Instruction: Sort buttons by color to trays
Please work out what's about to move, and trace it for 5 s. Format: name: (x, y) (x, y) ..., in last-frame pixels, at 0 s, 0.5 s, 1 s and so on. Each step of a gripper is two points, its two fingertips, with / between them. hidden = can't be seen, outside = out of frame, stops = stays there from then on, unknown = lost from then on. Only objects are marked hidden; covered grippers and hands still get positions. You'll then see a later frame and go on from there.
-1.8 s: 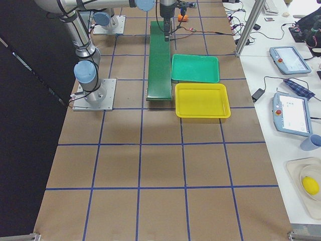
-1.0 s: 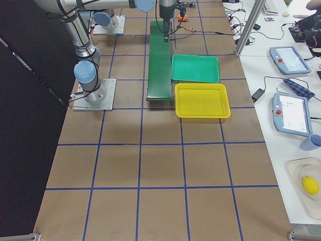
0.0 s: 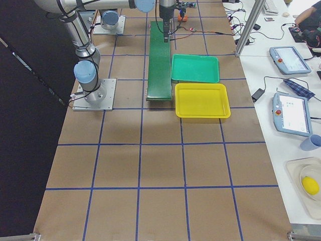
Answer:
orange cylinder: (183, 18) (182, 16) (182, 15) (182, 13) hidden hidden (157, 25) (158, 26) (158, 28) (158, 29) (159, 30)
robot's left gripper: outside/(177, 4) (180, 13)/(178, 17) (181, 17)/(180, 21) (180, 15)/(180, 18) (167, 18)/(164, 20) (161, 22)/(155, 23) (167, 15)/(158, 19) outside/(167, 3) outside/(171, 0) outside/(171, 2) (168, 0)/(169, 4)

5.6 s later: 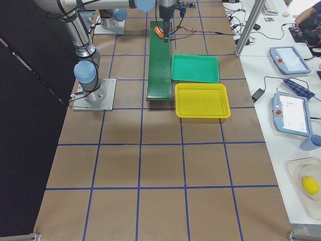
orange cylinder: (159, 32) (159, 33) (159, 35) (159, 36) (159, 37) (159, 38) (159, 41) (159, 42) (159, 44) (159, 45) (159, 47)
yellow push button: hidden hidden hidden hidden hidden (159, 28) (159, 30) (159, 31) (159, 33) (159, 34) (159, 35)
robot's left gripper: (167, 3)/(167, 5) outside/(168, 0) (166, 6)/(168, 9) (162, 21)/(165, 23) (160, 23)/(165, 27) (166, 3)/(171, 9) outside/(168, 2) (168, 0)/(164, 5) (168, 3)/(164, 7) stops

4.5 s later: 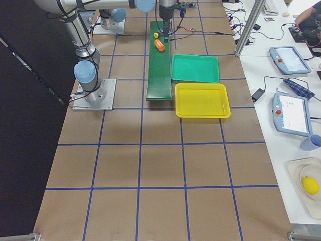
orange cylinder: (159, 45) (159, 47) (159, 48) (159, 50) (159, 52) (159, 53) (159, 55) (159, 57) (159, 58) stops
yellow push button: (159, 34) (159, 35) (159, 37) (159, 38) (159, 40) (159, 41) (159, 43) (159, 44) (159, 46) stops
yellow push button: hidden hidden hidden (161, 25) (162, 26) (162, 27) (162, 28) (162, 29) (162, 31) (162, 32) (162, 33)
robot's left gripper: (165, 3)/(164, 5) (166, 6)/(164, 7) (163, 18)/(159, 19) (162, 23)/(159, 24) (167, 15)/(161, 19) (176, 1)/(173, 5) outside/(178, 4) (180, 3)/(178, 7) (181, 5)/(178, 8) (179, 2)/(177, 4) (169, 7)/(167, 8)

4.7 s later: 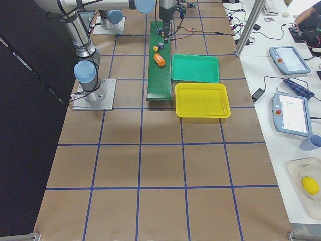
orange cylinder: (159, 60) (159, 61) (159, 63) (159, 64) (159, 66) (160, 68) (160, 70) (160, 71) (160, 73) (160, 75) (160, 77)
yellow push button: (159, 47) (159, 49) (159, 50) (159, 51) (159, 53) (158, 55) (158, 57) (158, 58) (158, 60) (158, 62) (158, 63)
robot's left gripper: (177, 1)/(175, 3) (165, 11)/(162, 12) (161, 20)/(157, 21) (164, 19)/(157, 22) (175, 4)/(169, 9) (185, 0)/(183, 6) (187, 1)/(186, 7) (187, 4)/(187, 9) (187, 7)/(187, 8) (174, 9)/(173, 11) (161, 18)/(161, 20)
robot's right gripper: (166, 34)/(166, 43) (166, 35)/(166, 43) (166, 34)/(166, 43) (164, 35)/(164, 44) (160, 47)/(160, 56) (158, 58)/(159, 66) stops

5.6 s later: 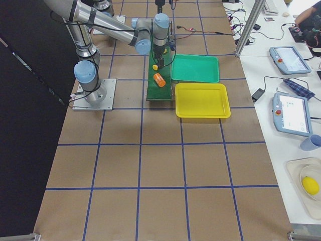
orange cylinder: (160, 80) (160, 82) (160, 84) (160, 86) (160, 88) (160, 90) (160, 92) (160, 94) (160, 96) (164, 105) (171, 117)
yellow push button: (158, 66) (159, 66) (160, 66) (166, 72) (176, 83) (186, 95) (189, 97) stops
yellow push button: (162, 49) hidden hidden hidden hidden hidden hidden hidden (162, 62) (162, 64) (162, 66)
robot's left gripper: (159, 21)/(159, 23) (170, 1)/(168, 6) outside outside outside/(175, 1) outside/(173, 2) outside (170, 6)/(169, 8) (165, 19)/(165, 22) (167, 24)/(163, 25) (166, 24)/(161, 26)
robot's right gripper: (156, 60)/(159, 69) (155, 63)/(158, 71) (156, 67)/(158, 71) (167, 64)/(169, 68) (186, 78)/(188, 83) (191, 86)/(194, 94) (183, 79)/(186, 87) (167, 65)/(169, 72) (160, 57)/(160, 64) (163, 59)/(162, 66) (167, 60)/(163, 67)

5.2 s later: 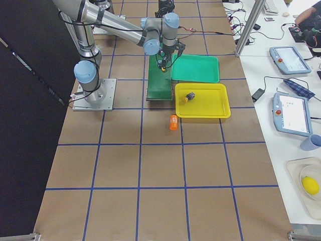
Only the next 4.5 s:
yellow push button: (162, 67) (162, 68) (162, 69) (169, 72) (181, 77) (193, 82) (198, 87) (201, 92) stops
robot's left gripper: (165, 24)/(160, 25) (170, 12)/(163, 16) outside/(168, 2) outside outside outside outside outside outside outside
robot's right gripper: (169, 61)/(165, 69) (168, 65)/(163, 74) (165, 70)/(161, 77) (166, 70)/(163, 74) (176, 69)/(174, 73) (196, 81)/(194, 86) (201, 82)/(200, 92) (190, 67)/(190, 78) (168, 57)/(167, 68) (164, 62)/(157, 71)

